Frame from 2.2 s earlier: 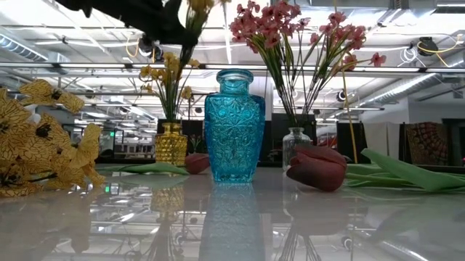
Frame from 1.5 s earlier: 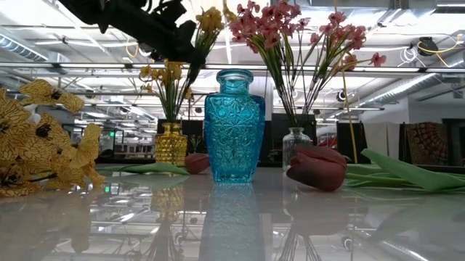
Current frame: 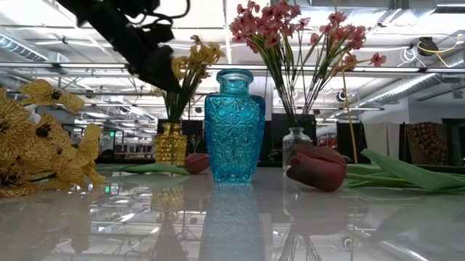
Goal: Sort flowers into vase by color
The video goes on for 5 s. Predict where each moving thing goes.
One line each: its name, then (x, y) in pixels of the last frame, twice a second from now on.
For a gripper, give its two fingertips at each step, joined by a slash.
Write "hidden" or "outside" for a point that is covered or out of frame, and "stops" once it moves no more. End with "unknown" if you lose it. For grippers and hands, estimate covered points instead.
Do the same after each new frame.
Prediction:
yellow flower bunch: (42, 144) (42, 144) (42, 144) (42, 144) (42, 143) (48, 117) (85, 24) (117, 26) (149, 28) (168, 36) (172, 49)
robot's left gripper: (174, 90)/(182, 91) (143, 53)/(136, 33) (42, 42)/outside outside outside outside outside outside outside (167, 13)/(168, 13) (176, 35)/(177, 35)

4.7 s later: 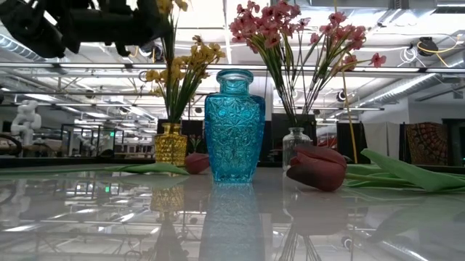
yellow flower bunch: (169, 44) (174, 52) (177, 59) (175, 67) (172, 72) (169, 75) (166, 78) stops
robot's left gripper: (171, 27)/(171, 27) (179, 39)/(180, 39) (183, 48)/(183, 47) (179, 58)/(180, 58) (180, 71)/(184, 70) (167, 76)/(180, 77) (139, 65)/(159, 69) (125, 45)/(130, 32) (123, 68)/(115, 58) (97, 153)/(87, 156) (106, 171)/(103, 175)

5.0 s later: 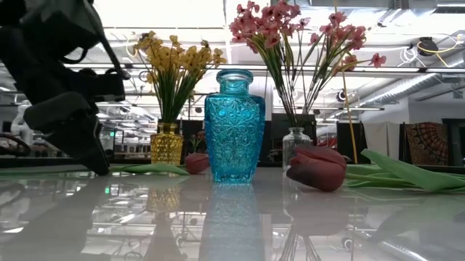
red tulip: (137, 167) (137, 167) (133, 107) (81, 33) hidden hidden hidden hidden hidden hidden (213, 7)
robot's left gripper: (106, 171)/(103, 175) (108, 174)/(107, 175) (96, 132)/(96, 132) outside outside outside outside outside outside outside outside

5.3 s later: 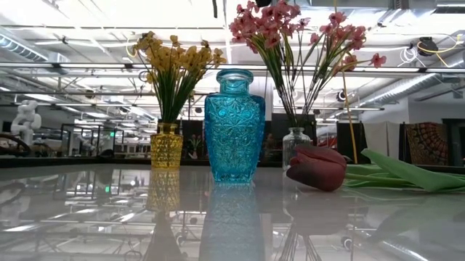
red tulip: (214, 9) (215, 9) (215, 10) (219, 10) (224, 9) (227, 13) (229, 30) (226, 51) (215, 66) (206, 66) (205, 65)
blue glass vase: (235, 128) (235, 128) (235, 128) (235, 128) (235, 128) (235, 128) (235, 128) (234, 128) (225, 128) (220, 128) (219, 128)
robot's left gripper: outside outside outside outside outside outside outside outside (220, 21)/(220, 19) (203, 31)/(200, 18) (163, 51)/(151, 37)
robot's right gripper: outside outside outside outside outside outside outside outside outside outside (359, 58)/(354, 67)

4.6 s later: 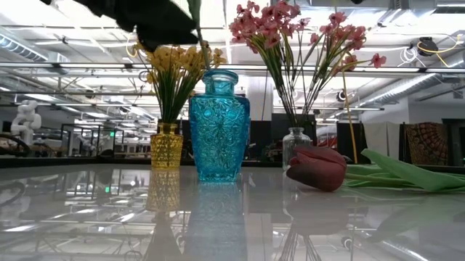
red tulip: (205, 65) (205, 65) (205, 65) (205, 65) (205, 65) (205, 65) (205, 62) (207, 52) stops
red tulip: (374, 172) (374, 172) (372, 171) (370, 171) (396, 78) (416, 9) hidden hidden hidden hidden hidden
robot's left gripper: (198, 37)/(194, 24) (150, 52)/(135, 37) (141, 42)/(122, 23) (142, 42)/(124, 22) (121, 29)/outside outside outside outside outside outside outside
robot's right gripper: outside (377, 93)/(371, 99) (430, 178)/(423, 175) (410, 182)/(410, 182) (368, 51)/(368, 51) outside outside outside outside outside outside

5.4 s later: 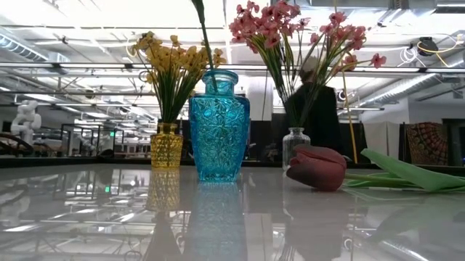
red tulip: hidden hidden hidden hidden hidden (226, 32) (230, 52) (228, 60) (227, 60) (232, 57) (235, 57)
robot's right gripper: outside outside outside outside outside outside outside (233, 4)/(234, 6) outside/(233, 12) outside/(285, 2) (457, 37)/(416, 63)

